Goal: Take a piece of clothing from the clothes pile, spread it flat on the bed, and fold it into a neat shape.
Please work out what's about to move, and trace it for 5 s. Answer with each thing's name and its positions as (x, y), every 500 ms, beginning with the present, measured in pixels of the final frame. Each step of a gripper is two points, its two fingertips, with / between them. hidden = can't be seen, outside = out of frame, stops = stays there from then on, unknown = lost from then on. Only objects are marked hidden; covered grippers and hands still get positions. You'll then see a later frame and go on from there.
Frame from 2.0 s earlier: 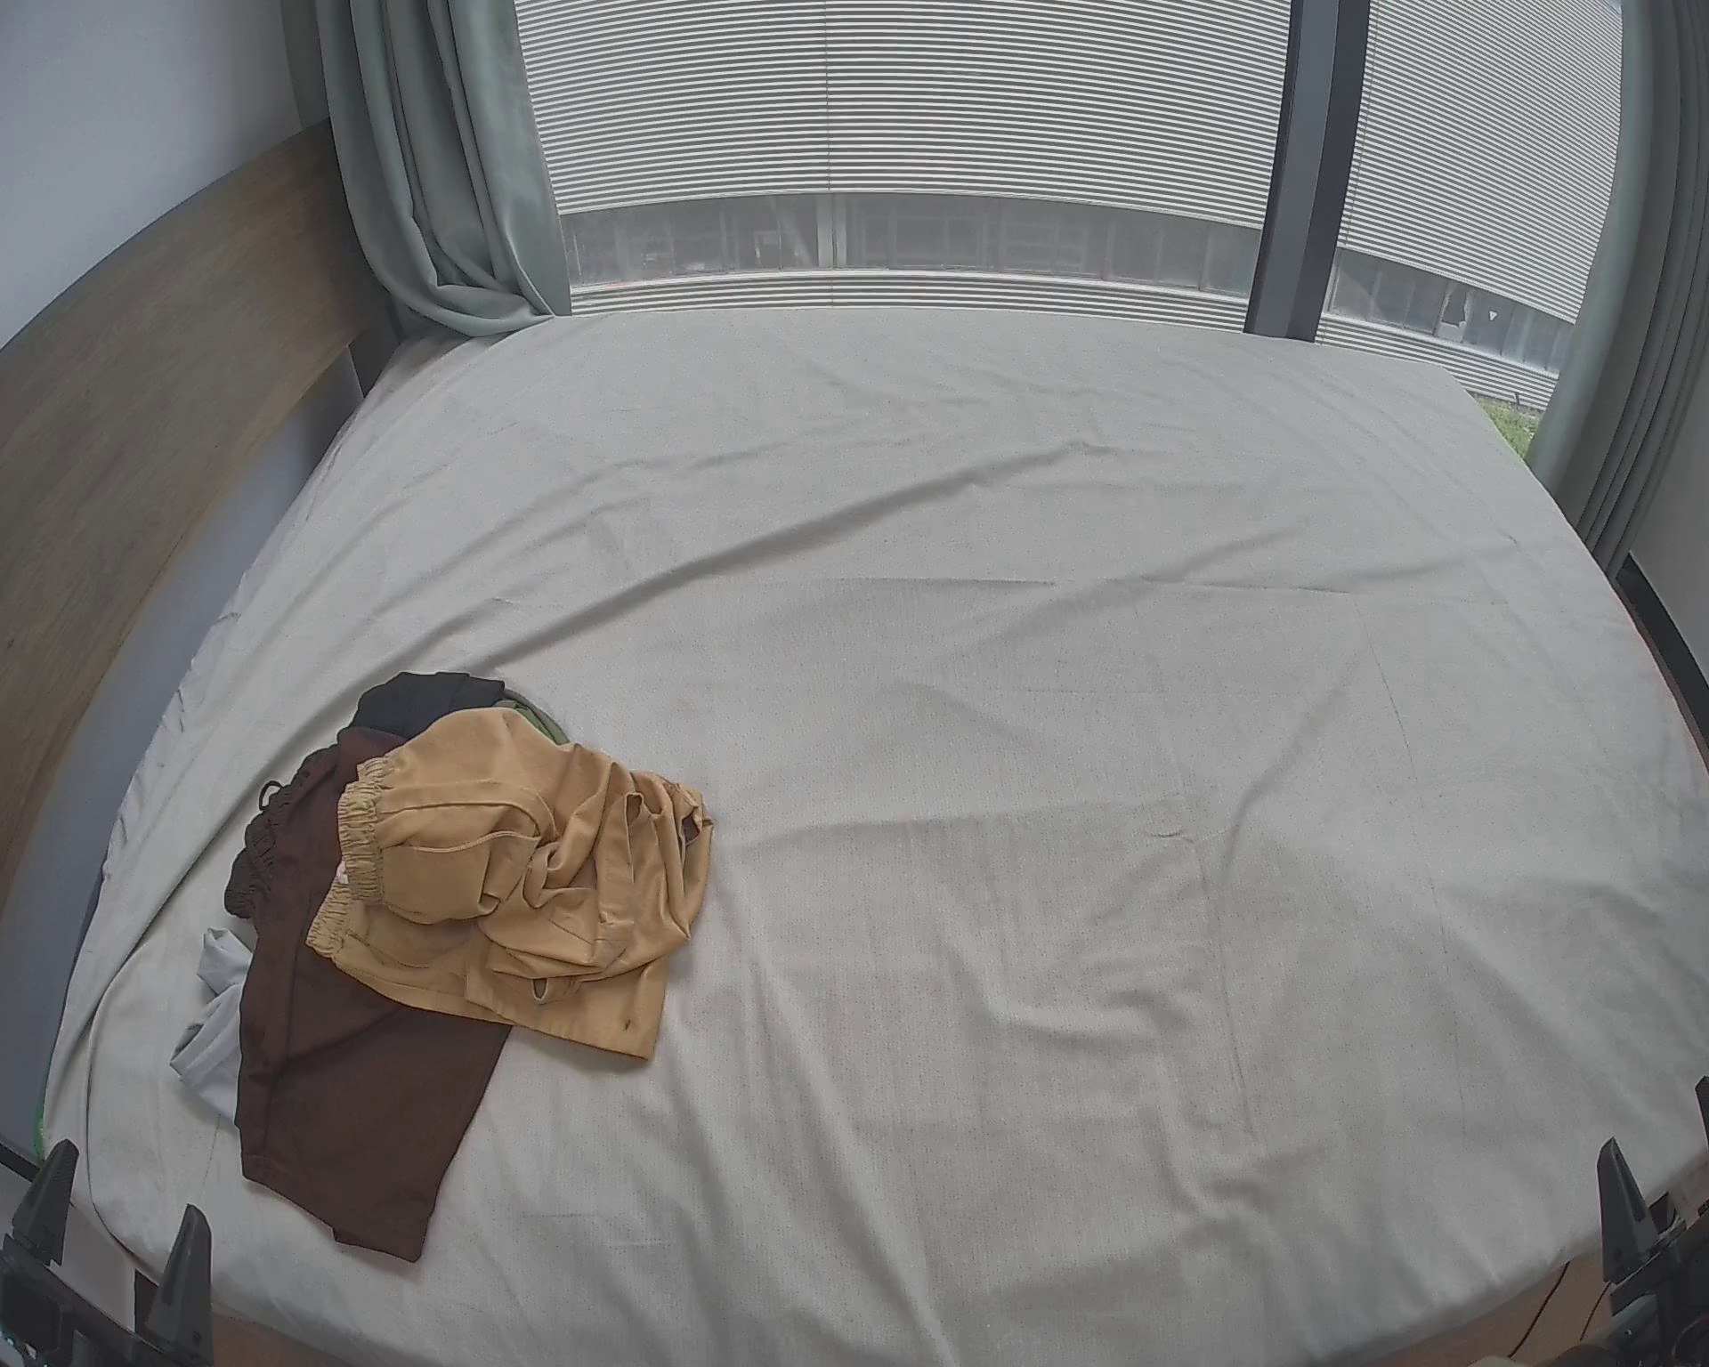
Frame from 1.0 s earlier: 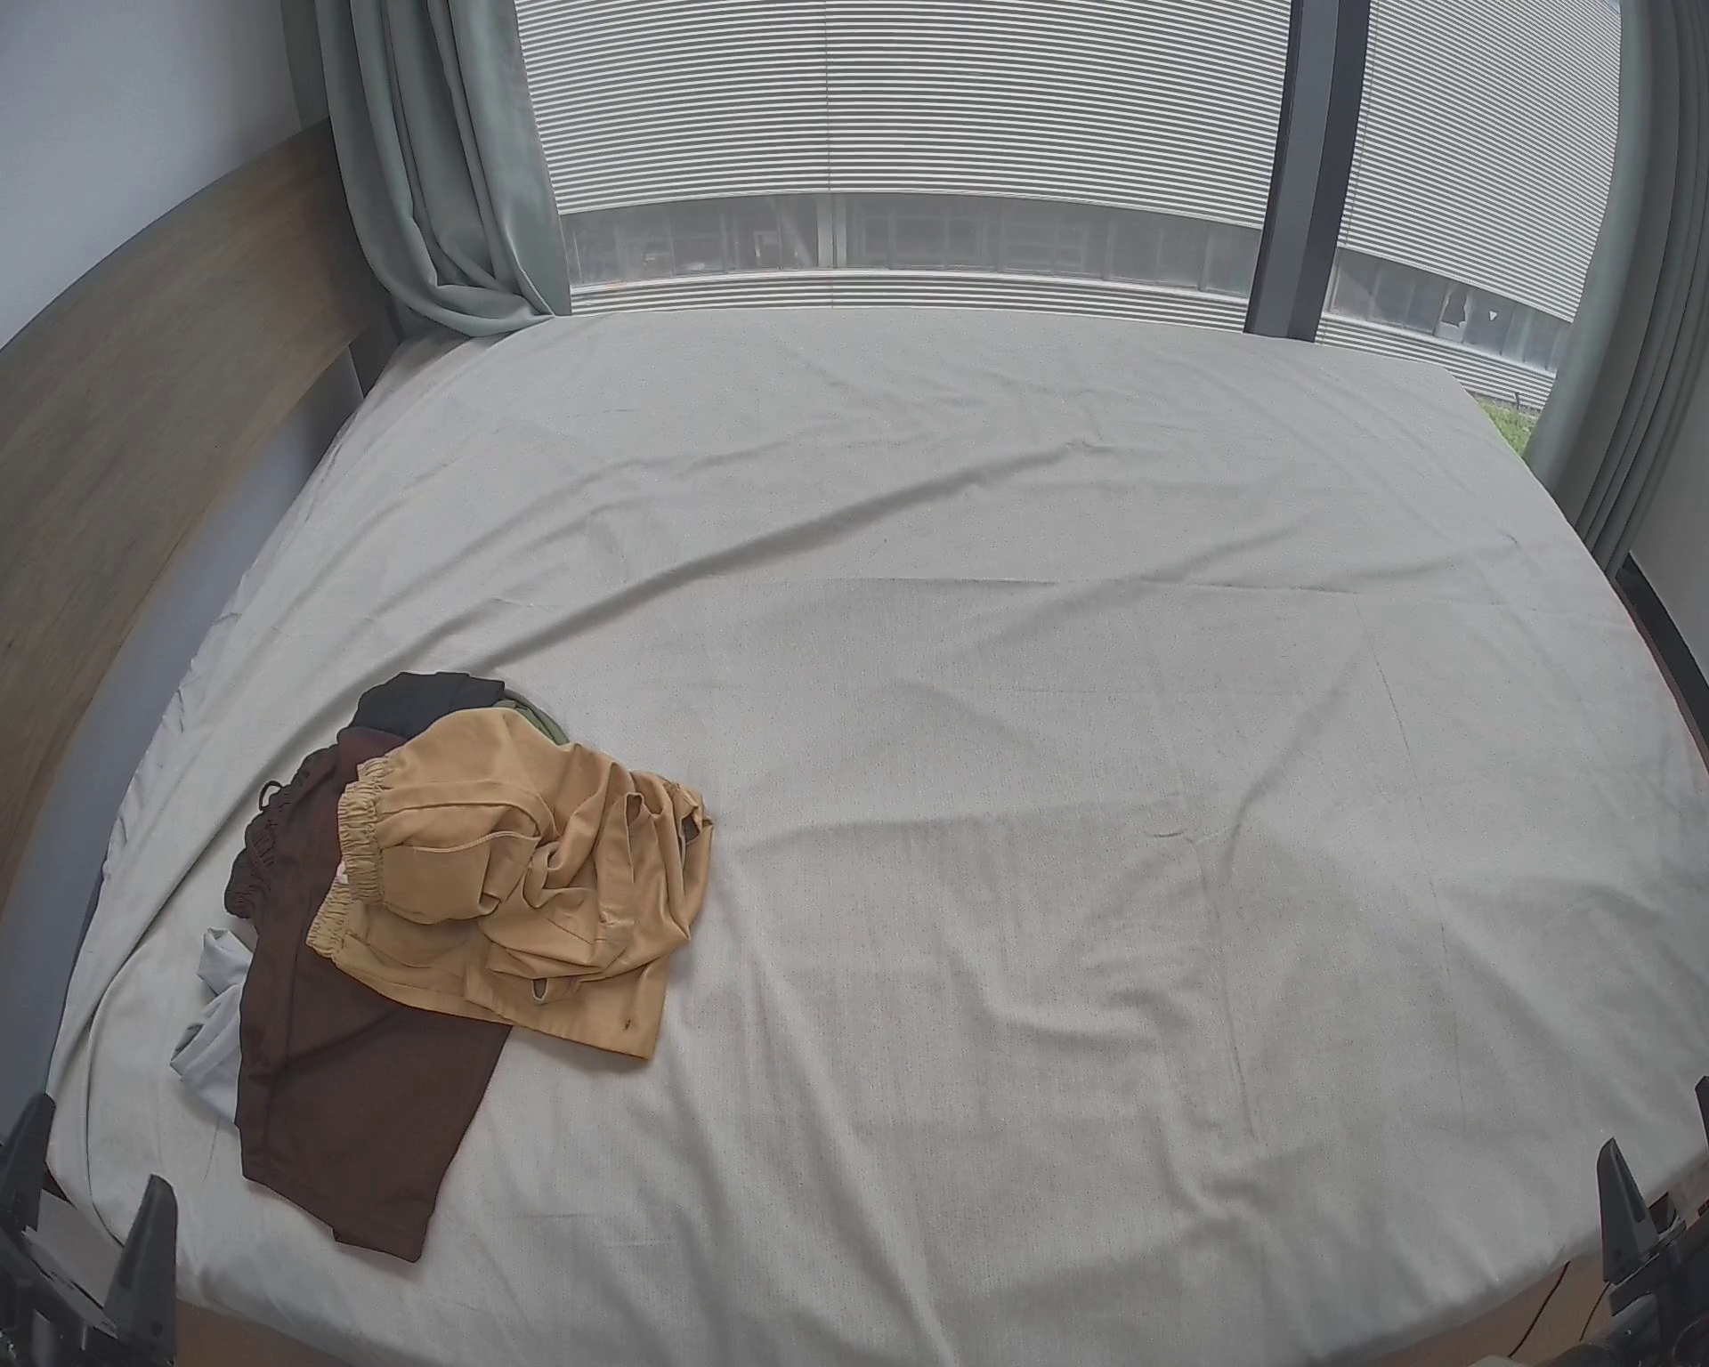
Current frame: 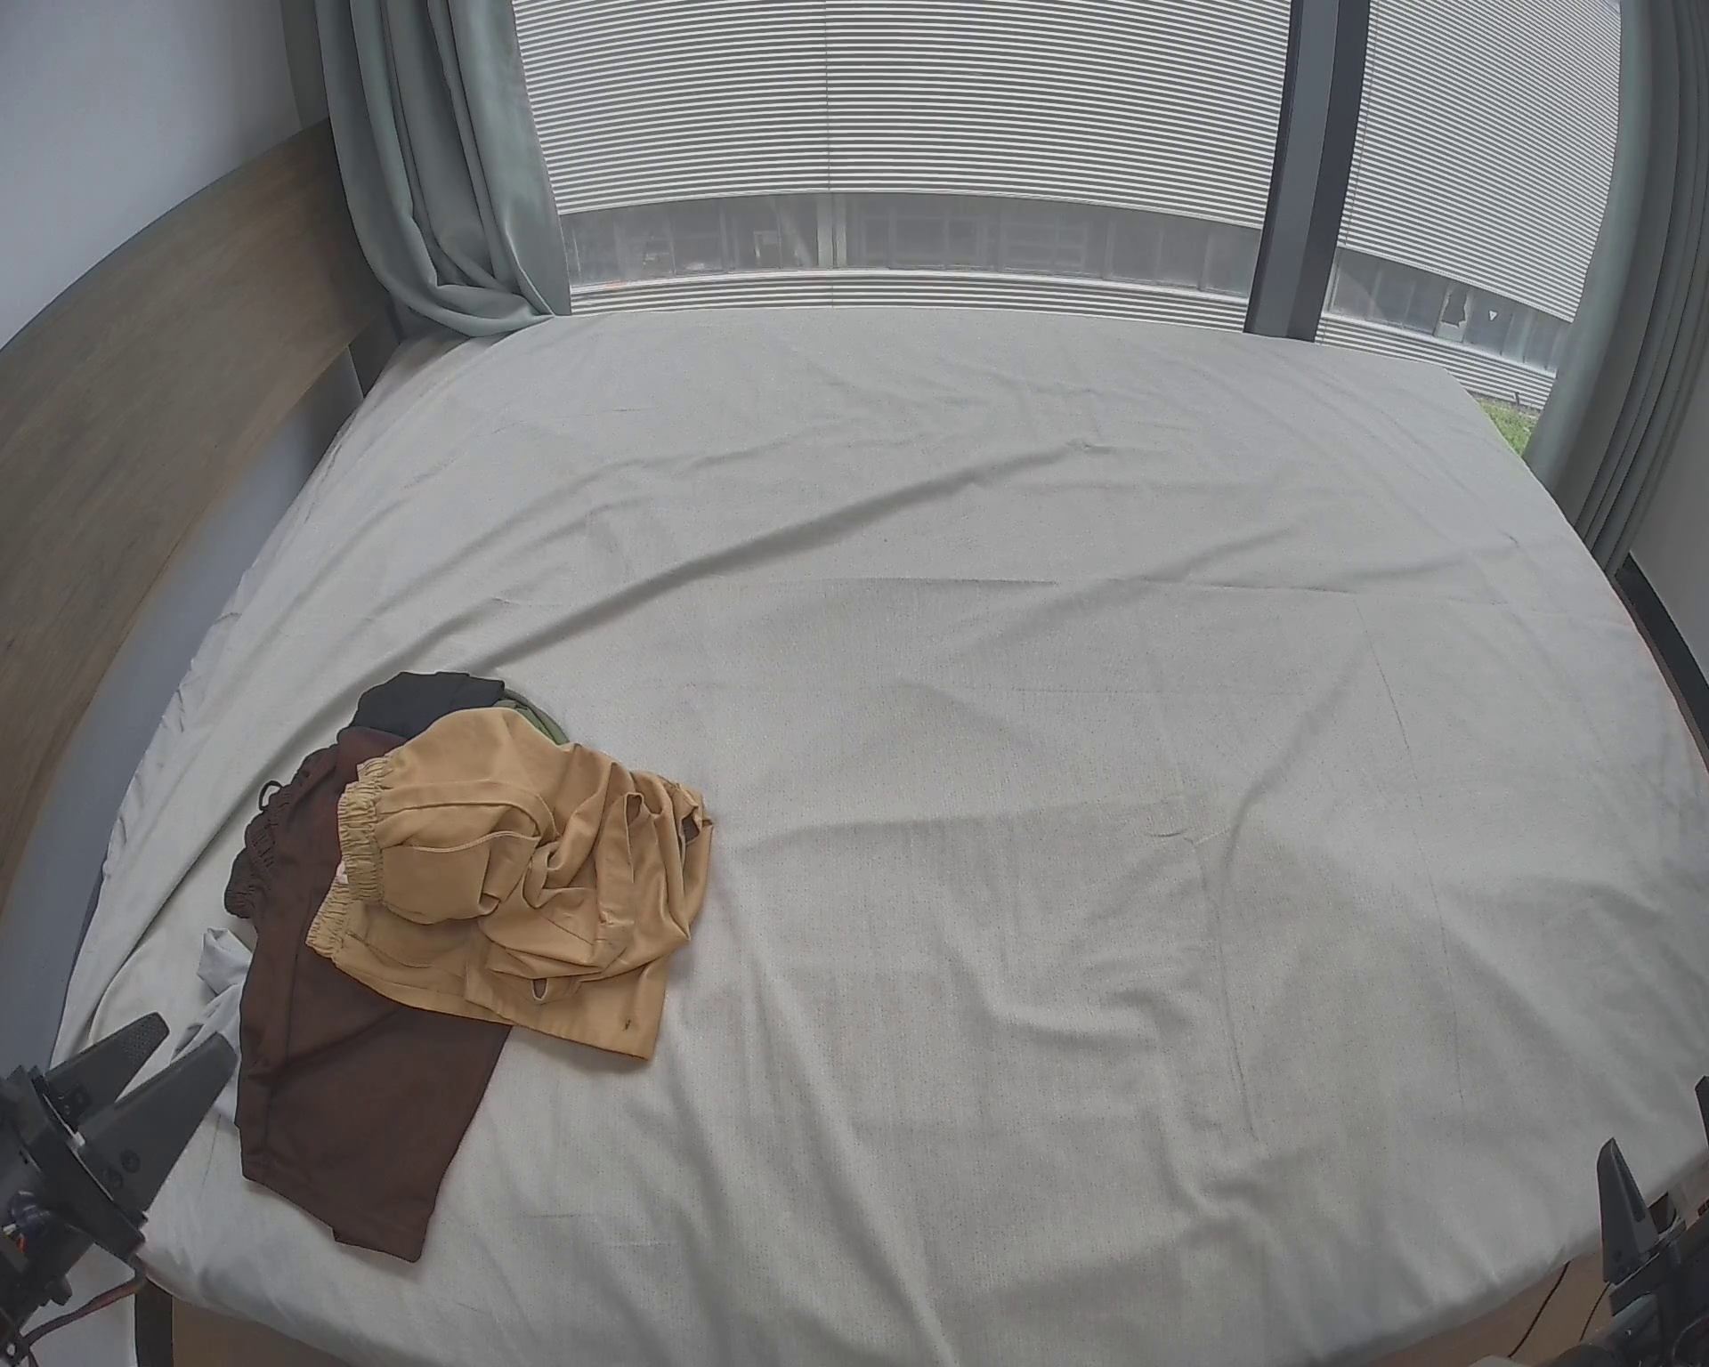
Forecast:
robot's left gripper: (164, 1008)/(227, 1030) (225, 952)/(307, 960) (250, 907)/(330, 912) (289, 865)/(368, 857) (323, 839)/(401, 828) (327, 824)/(402, 808) (352, 822)/(422, 806) (391, 846)/(449, 834) (398, 815)/(457, 812) (430, 820)/(483, 821) (455, 847)/(459, 847)

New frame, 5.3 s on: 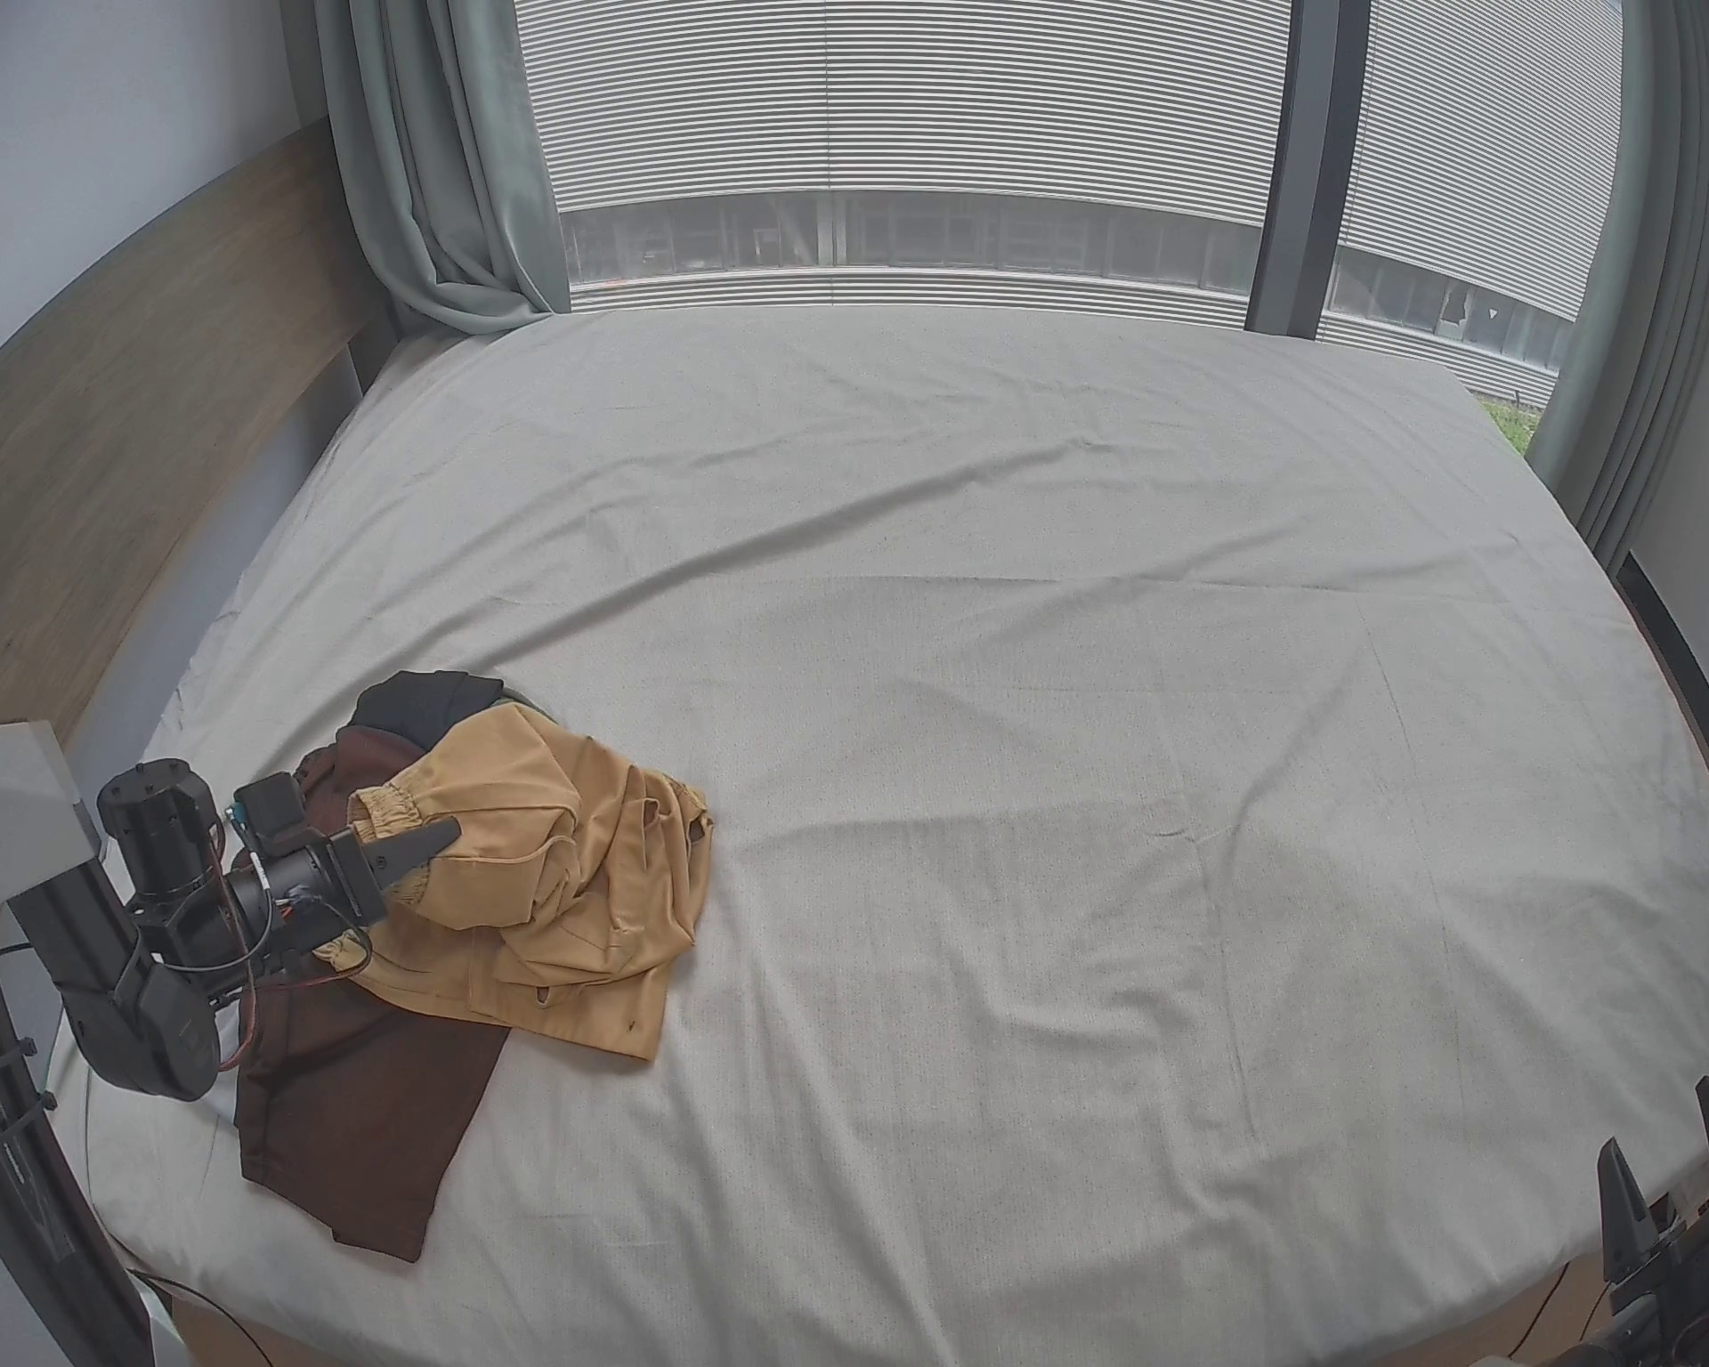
tan drawstring shorts: (526, 878) (536, 882) (559, 883) (593, 881) (702, 870) (812, 865) (937, 860) (1081, 878) (1220, 870) (1129, 878) (1008, 921)
robot's left gripper: (448, 826)/(451, 825) (473, 843)/(477, 842) (554, 795)/(557, 793) (617, 719)/(621, 714) (739, 645)/(742, 639) (868, 571)/(872, 563) (1055, 484)/(1061, 474) (1266, 477)/(1273, 467) (1426, 380)/(1432, 367) (1089, 526)/(1095, 514) (745, 670)/(748, 664)

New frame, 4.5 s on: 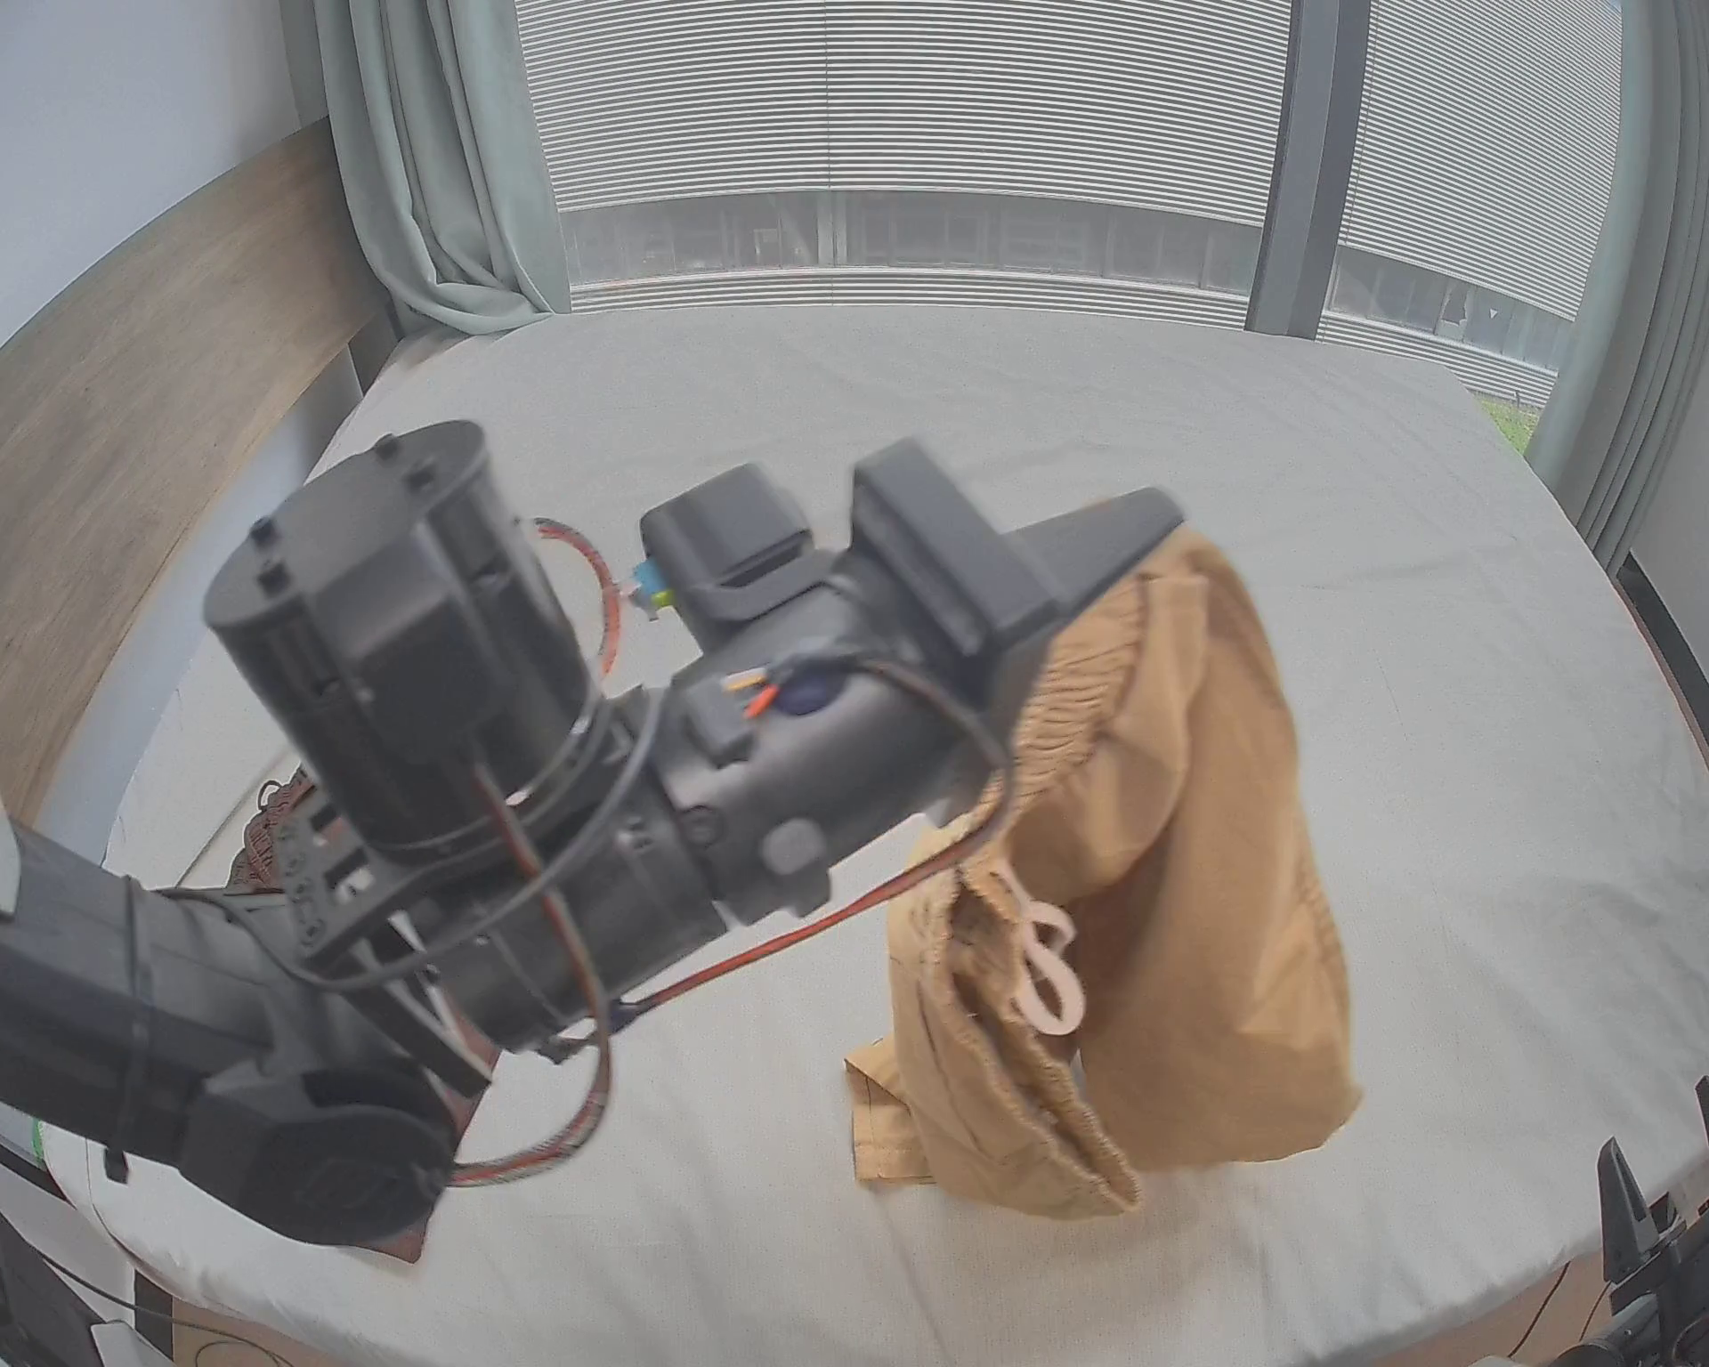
tan drawstring shorts: (1129, 878) (1008, 921) (887, 963) (836, 987) stops
robot's left gripper: (1089, 526)/(1095, 514) (745, 670)/(748, 664) (689, 697)/(692, 693) (619, 820)/(623, 819) (618, 835)/(622, 834) (617, 831)/(621, 830) (616, 824)/(620, 823) (611, 808)/(616, 808) (610, 808)/(614, 807) (605, 809)/(609, 809) (586, 807)/(590, 807)
robot's right gripper: (1616, 1134)/(1705, 1077) (1616, 1134)/(1705, 1077) (1616, 1135)/(1705, 1077) (1613, 1137)/(1703, 1079) (1614, 1136)/(1704, 1078) (1617, 1133)/(1707, 1070) outside (1677, 833)/(1658, 800) (1494, 797)/(1499, 779) (1326, 911)/(1371, 891) (1237, 1017)/(1296, 987)

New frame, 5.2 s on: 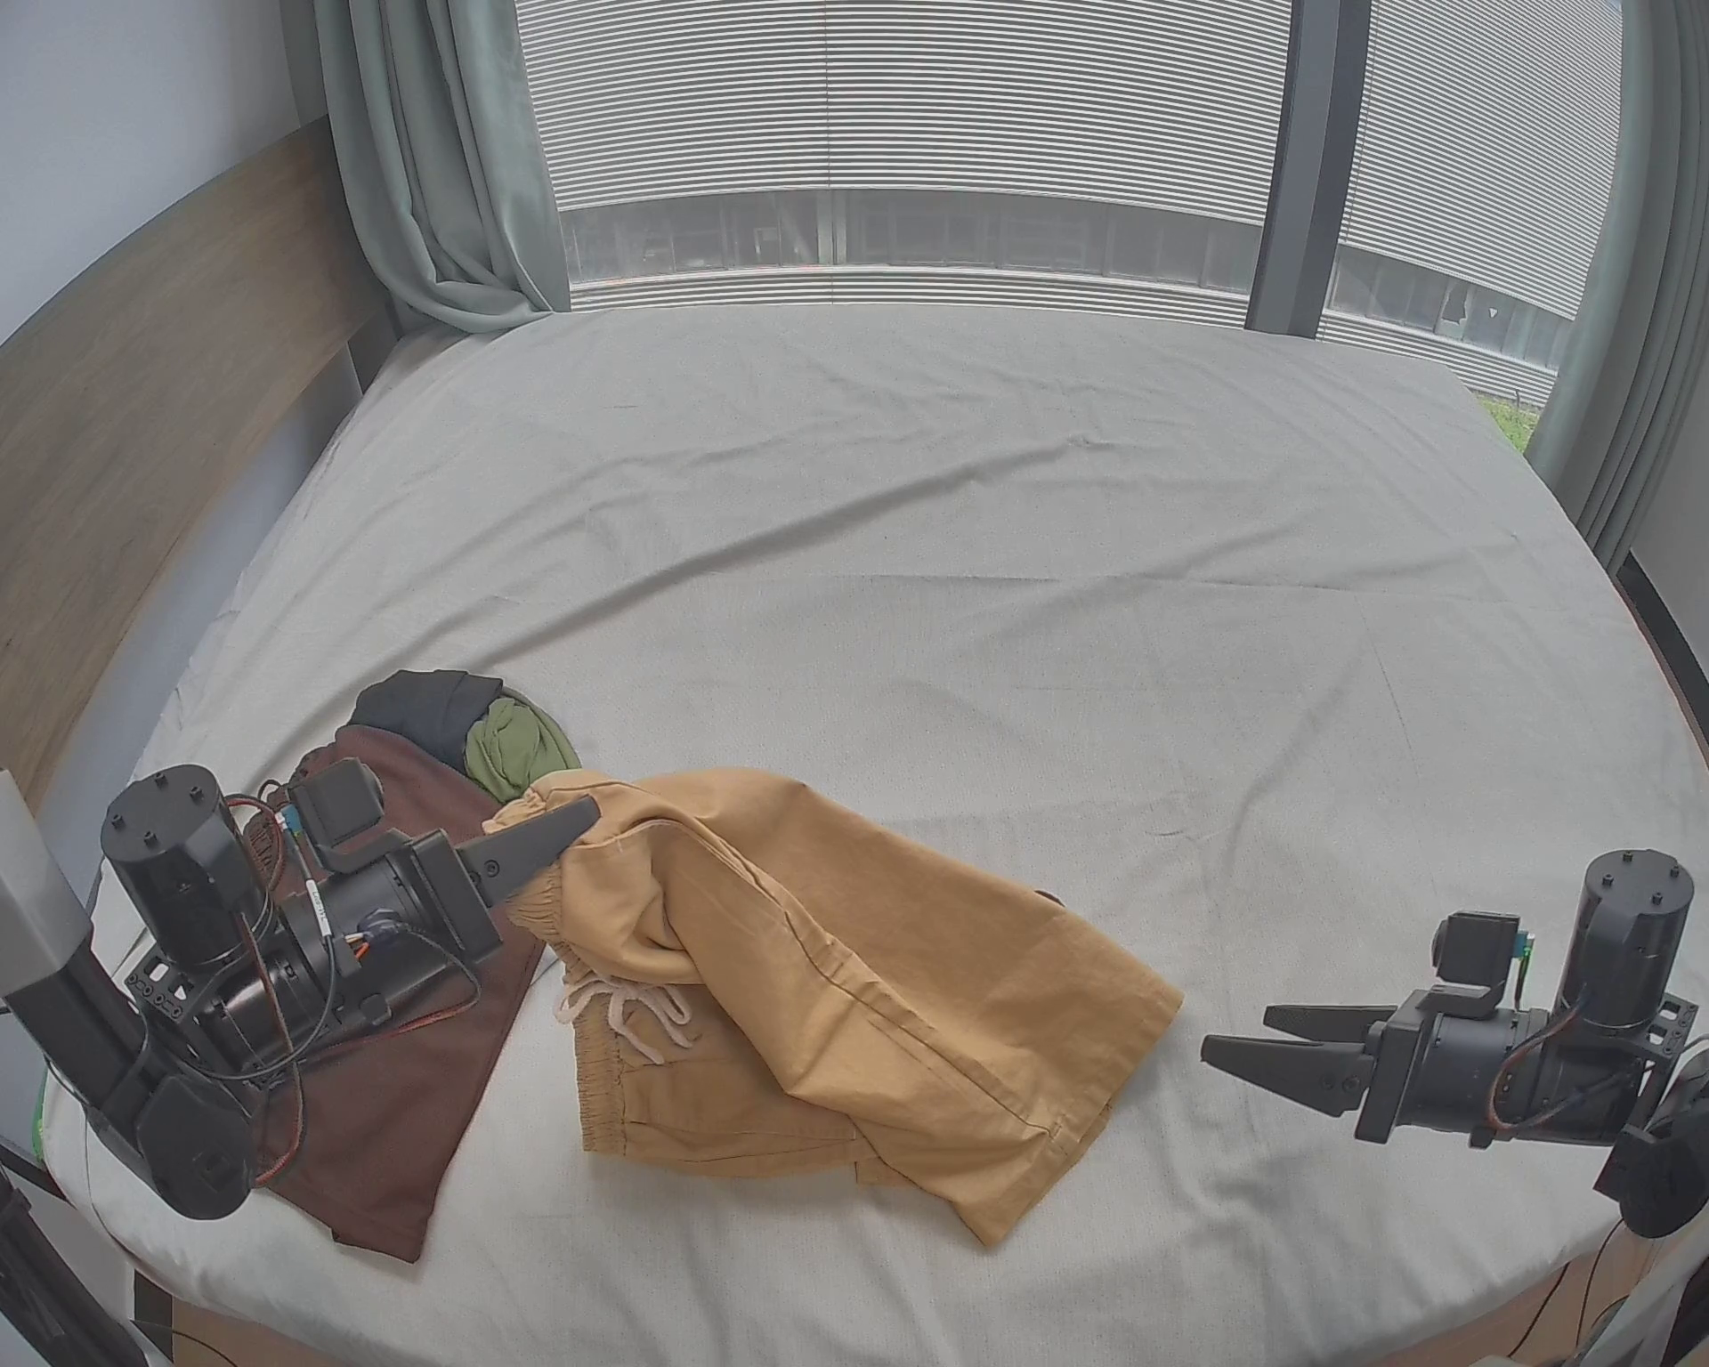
robot's left gripper: (585, 806)/(589, 805) (578, 804)/(582, 803) (566, 801)/(570, 800) (553, 796)/(557, 795) (552, 797)/(556, 795) (554, 794)/(558, 793) (554, 792)/(557, 791) (554, 792)/(558, 790) (560, 801)/(563, 800) stops
robot's right gripper: (1206, 1038)/(1268, 1007) (1134, 1108)/(1204, 1082) (1096, 1124)/(1169, 1109) (1047, 1116)/(1121, 1113) (1008, 1139)/(1087, 1133) (957, 1151)/(1041, 1146) (944, 1101)/(1027, 1100) (986, 1102)/(1019, 1102) (1092, 1004)/(1096, 1005) (1107, 920)/(1110, 922) (1025, 936)/(1076, 956)

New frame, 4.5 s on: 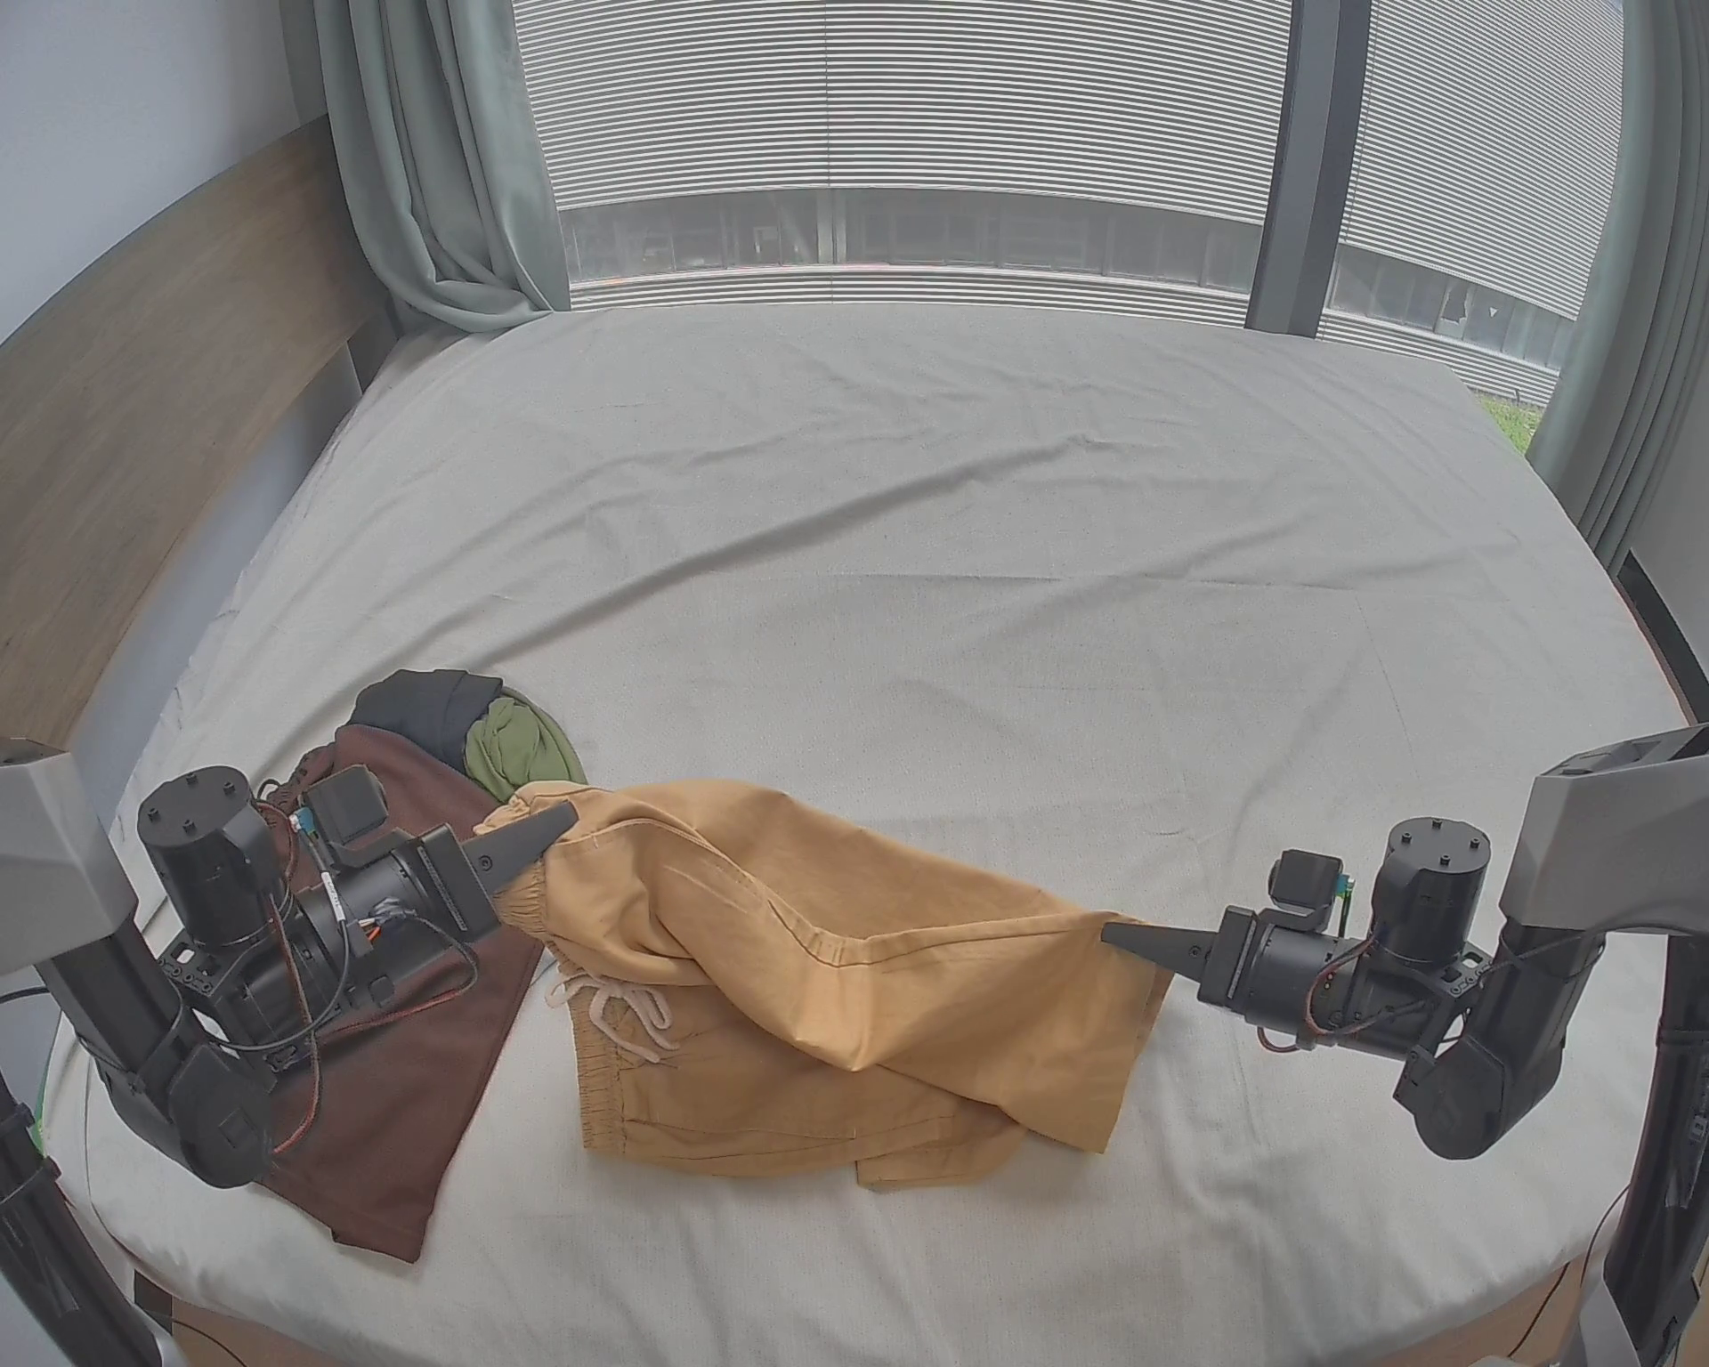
tan drawstring shorts: (823, 980) (819, 981) (816, 982) (815, 983) (815, 974) (838, 944) (854, 926) (860, 913) (871, 900) (876, 889) (880, 875)
robot's left gripper: (564, 811)/(568, 810) (564, 809)/(568, 807) (563, 806)/(566, 804) (561, 801)/(564, 799) (560, 790)/(564, 789) (554, 754)/(558, 755) (541, 735)/(545, 737) (537, 718)/(540, 720) (536, 710)/(540, 712) (531, 706)/(535, 707) (520, 700)/(524, 701)
robot's right gripper: (1107, 920)/(1110, 922) (1025, 936)/(1076, 956) (1011, 968)/(1074, 983) (1013, 984)/(1068, 996) (1061, 962)/(1064, 963) (1158, 854)/(1160, 855) (1211, 792)/(1213, 792) (1235, 744)/(1236, 745) (1268, 700)/(1269, 701) (1288, 679)/(1289, 681) (1307, 660)/(1308, 662)

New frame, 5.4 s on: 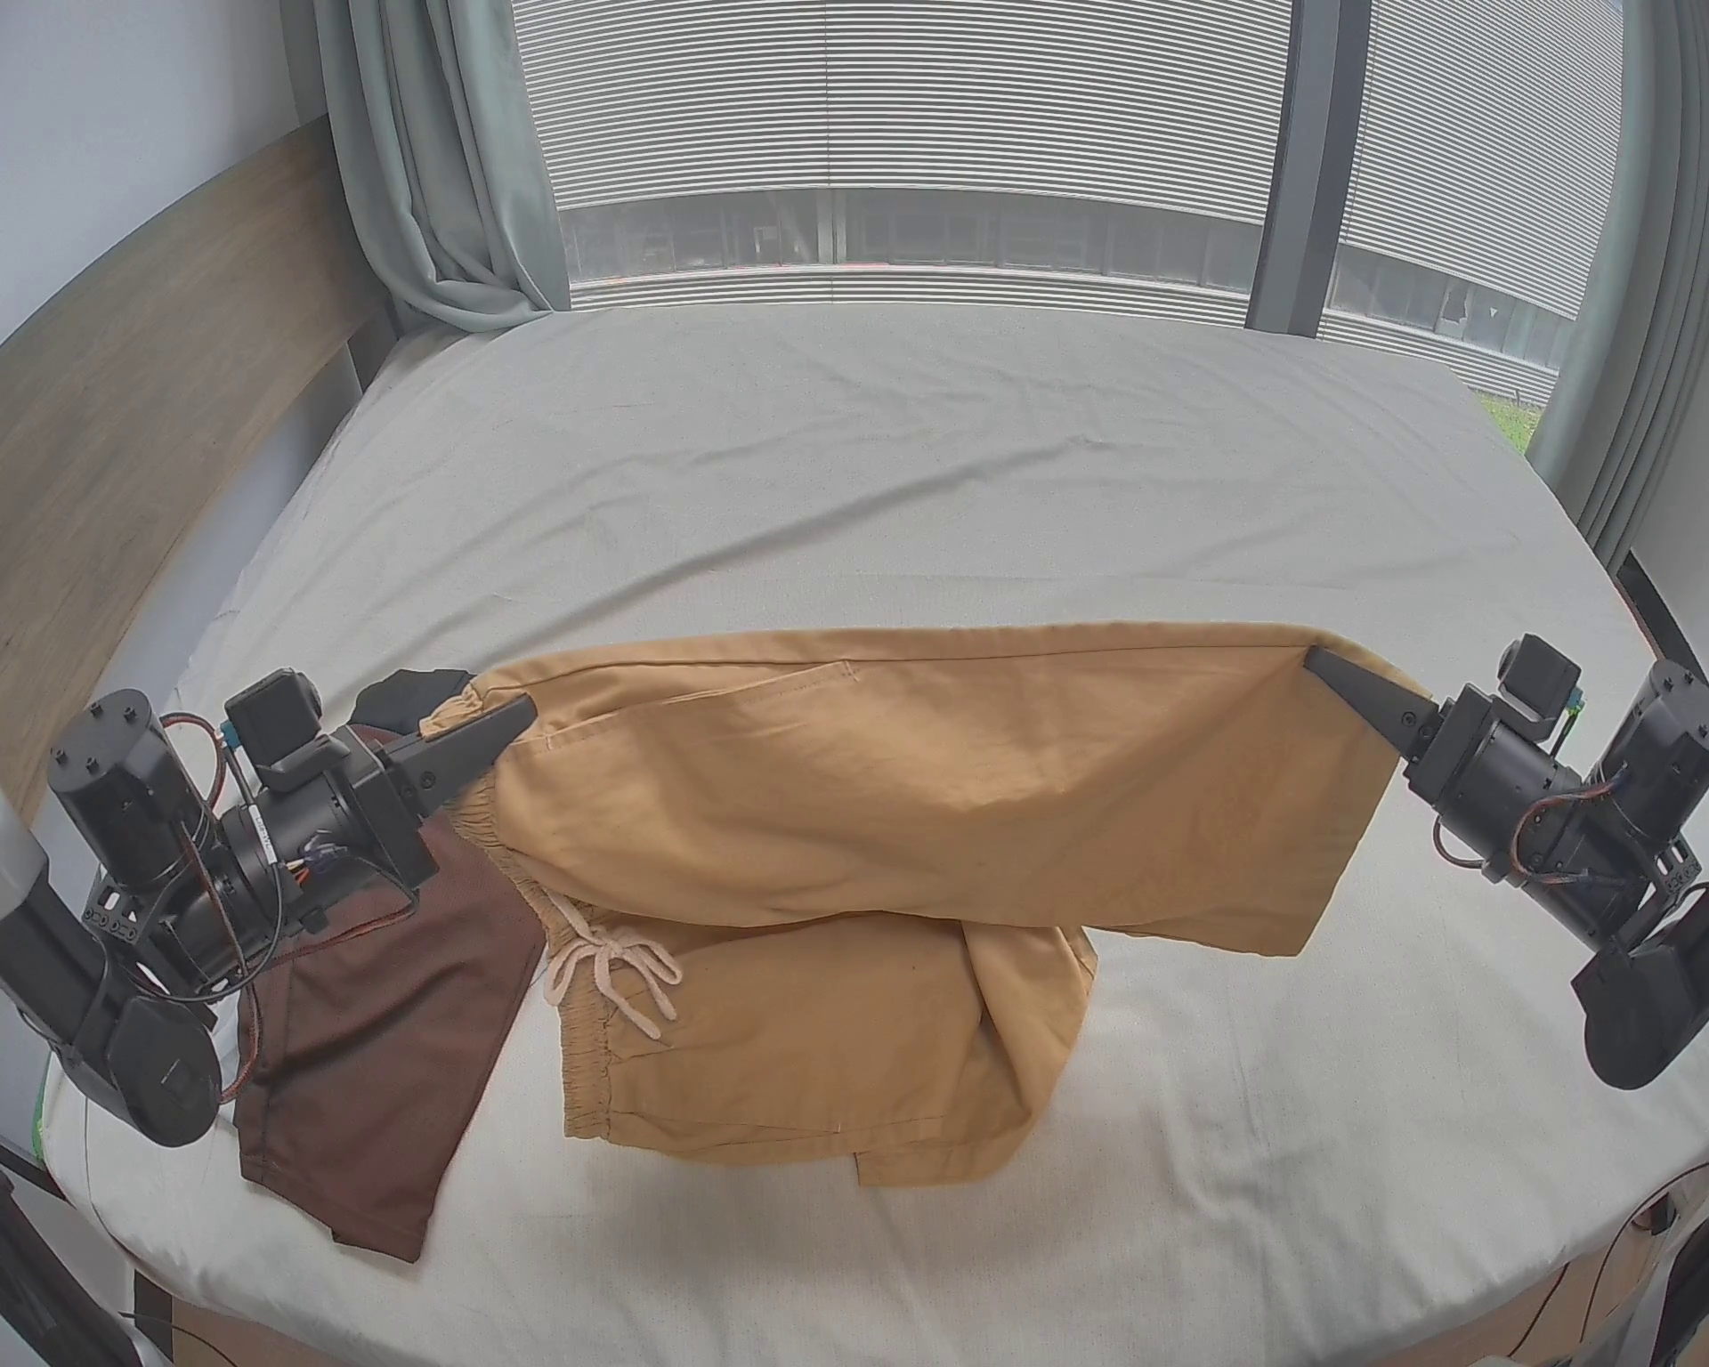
tan drawstring shorts: (884, 862) (887, 857) (879, 857) (871, 857) (866, 855) (863, 858) (860, 863) (857, 868) (841, 902) (841, 910) (844, 918)
robot's left gripper: (518, 702)/(522, 704) (513, 700)/(517, 701) (514, 703)/(518, 704) (511, 684)/(515, 684) (535, 654)/(539, 653) (556, 637)/(560, 636) (577, 653)/(580, 652) (580, 645)/(584, 643) (561, 667)/(618, 645) (563, 709)/(628, 682) (515, 806)/(581, 783)
robot's right gripper: (1321, 648)/(1322, 650) (1335, 638)/(1337, 640) (1331, 640)/(1332, 642) (1278, 618)/(1280, 619) (1235, 617)/(1236, 618) (1217, 615)/(1219, 616) (1195, 618)/(1197, 620) (1178, 623)/(1179, 624) (1159, 605)/(1193, 633) (1165, 673)/(1207, 699) (1149, 793)/(1204, 802)

